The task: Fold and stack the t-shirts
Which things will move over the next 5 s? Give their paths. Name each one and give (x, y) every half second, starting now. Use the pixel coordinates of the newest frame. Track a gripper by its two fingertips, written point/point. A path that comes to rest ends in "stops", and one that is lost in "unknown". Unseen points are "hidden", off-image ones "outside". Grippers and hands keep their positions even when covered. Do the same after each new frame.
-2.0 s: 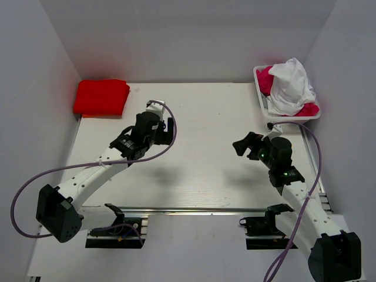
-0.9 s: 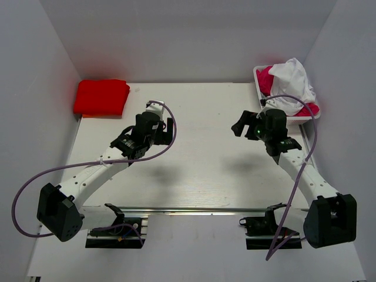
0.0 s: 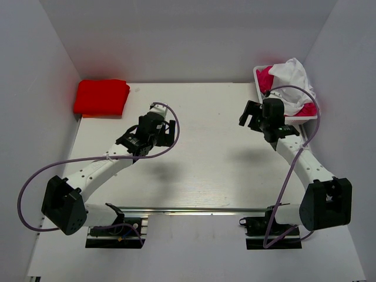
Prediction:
white t-shirt: (290, 88) (290, 88) (290, 88) (290, 87) (289, 83) (290, 68) (285, 64) (255, 73) (210, 100) (196, 132) (192, 144)
robot's left gripper: (153, 134)/(172, 137) (153, 134)/(172, 137) (154, 132)/(173, 136) (157, 132)/(175, 135) (156, 133)/(175, 136) (152, 136)/(171, 138) (149, 137)/(169, 139) (146, 138)/(166, 139) (132, 143)/(152, 139) stops
robot's right gripper: (241, 118)/(258, 123) (253, 96)/(269, 102) (281, 77)/(297, 85) (287, 82)/(287, 82) (299, 63)/(299, 63) (310, 39)/(310, 39) (301, 33)/(301, 33) (253, 38)/(253, 38) (212, 69)/(212, 69) (195, 122)/(195, 122) (186, 145)/(198, 140)

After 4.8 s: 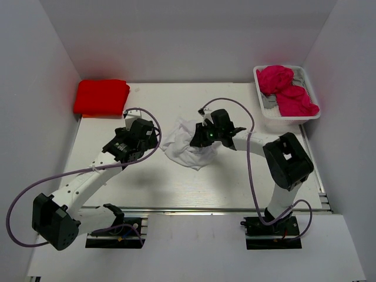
white t-shirt: (192, 144) (192, 144) (193, 143) (193, 143) (193, 143) (192, 143) (191, 143) (196, 138) (201, 131) (203, 126) (203, 127)
robot's left gripper: (131, 144)/(151, 139) (135, 142)/(155, 138) (139, 138)/(159, 135) (161, 143)/(178, 146) (175, 146)/(181, 148) (184, 144)/(184, 144) (185, 137)/(185, 137) (180, 128)/(180, 128) (155, 102)/(155, 102) (127, 100)/(127, 100) (127, 100)/(127, 100)
robot's right gripper: (190, 144)/(193, 143) (189, 132)/(203, 127) (206, 130)/(223, 127) (210, 135)/(227, 133) (211, 145)/(227, 144) (208, 160)/(219, 159) (204, 161)/(214, 161) (211, 152)/(211, 152) (235, 116)/(235, 116) (262, 101)/(262, 101) (257, 101)/(257, 101)

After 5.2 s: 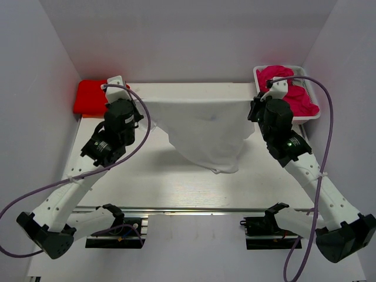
white t-shirt: (203, 128) (206, 118) (202, 78) (200, 78) (204, 97) (205, 121) (207, 142) (205, 139) stops
robot's left gripper: (131, 102)/(131, 102) (139, 86)/(139, 86) (125, 51)/(125, 51) (108, 42)/(108, 42) (102, 58)/(102, 58) (140, 90)/(140, 90) (148, 108)/(148, 108) (142, 106)/(156, 103) (140, 101)/(157, 98) (162, 106)/(177, 107) (161, 122)/(176, 123)
robot's right gripper: (253, 102)/(253, 102) (247, 78)/(247, 78) (259, 35)/(259, 35) (265, 28)/(265, 28) (293, 50)/(293, 50) (247, 77)/(247, 77) (225, 101)/(225, 101) (219, 97)/(229, 95) (220, 103)/(236, 101) (224, 149)/(240, 150) (225, 152)/(241, 155)

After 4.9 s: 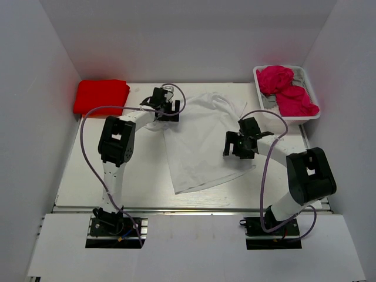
white t-shirt: (206, 139) (200, 137) (198, 132) stops
robot's left gripper: (162, 119)/(178, 120) (155, 148)/(171, 146) (164, 154)/(180, 153) (152, 141)/(170, 140) (139, 166)/(157, 163) (137, 164)/(155, 161) (148, 162)/(148, 162) (145, 156)/(145, 156) stops
robot's right gripper: (224, 154)/(241, 157) (222, 126)/(238, 128) (215, 115)/(230, 115) (220, 116)/(237, 116) (235, 143)/(252, 145) (237, 146)/(255, 149) (238, 148)/(256, 151) (237, 151)/(255, 154) (232, 158)/(249, 160) (231, 156)/(247, 158) (234, 159)/(246, 161)

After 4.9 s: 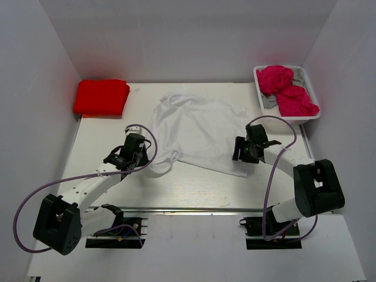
white t-shirt: (197, 133) (196, 134) (196, 134) (196, 133) (198, 130) (195, 119) (184, 128) (181, 145) (186, 155) (190, 147) (190, 128)
robot's left gripper: (146, 158)/(146, 158) (146, 158)/(146, 158) (146, 158)/(146, 158) (145, 157)/(145, 157) (135, 124)/(135, 124) (112, 81)/(112, 81) (78, 64)/(78, 64) (61, 72)/(61, 72) (120, 66)/(120, 66) (147, 77)/(147, 77) (143, 77)/(143, 77)
robot's right gripper: (233, 158)/(246, 160) (236, 160)/(246, 161) (239, 163)/(243, 164) (243, 158)/(243, 158) (259, 134)/(259, 134) (285, 97)/(285, 97) (305, 86)/(305, 86) (320, 100)/(320, 100) (280, 95)/(280, 95) (252, 99)/(252, 99) (248, 90)/(248, 90)

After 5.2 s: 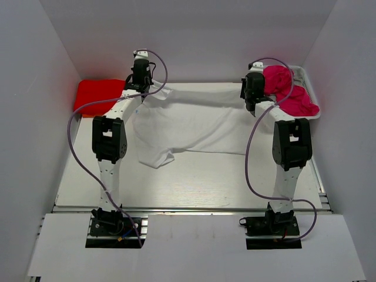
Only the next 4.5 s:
robot's left gripper: (144, 78)/(144, 78) (145, 91)/(145, 91) (145, 105)/(145, 105) (144, 113)/(147, 113) (139, 113)/(155, 111) (157, 96)/(172, 95) (161, 108)/(174, 107) (150, 102)/(166, 101) (143, 155)/(160, 154) (144, 176)/(161, 176)
robot's right gripper: (247, 89)/(247, 89) (248, 88)/(248, 88) (247, 102)/(247, 102) (246, 110)/(249, 110) (234, 101)/(250, 102) (223, 101)/(238, 101) (222, 107)/(236, 108) (228, 104)/(243, 105) (237, 137)/(254, 142) (245, 146)/(262, 151)

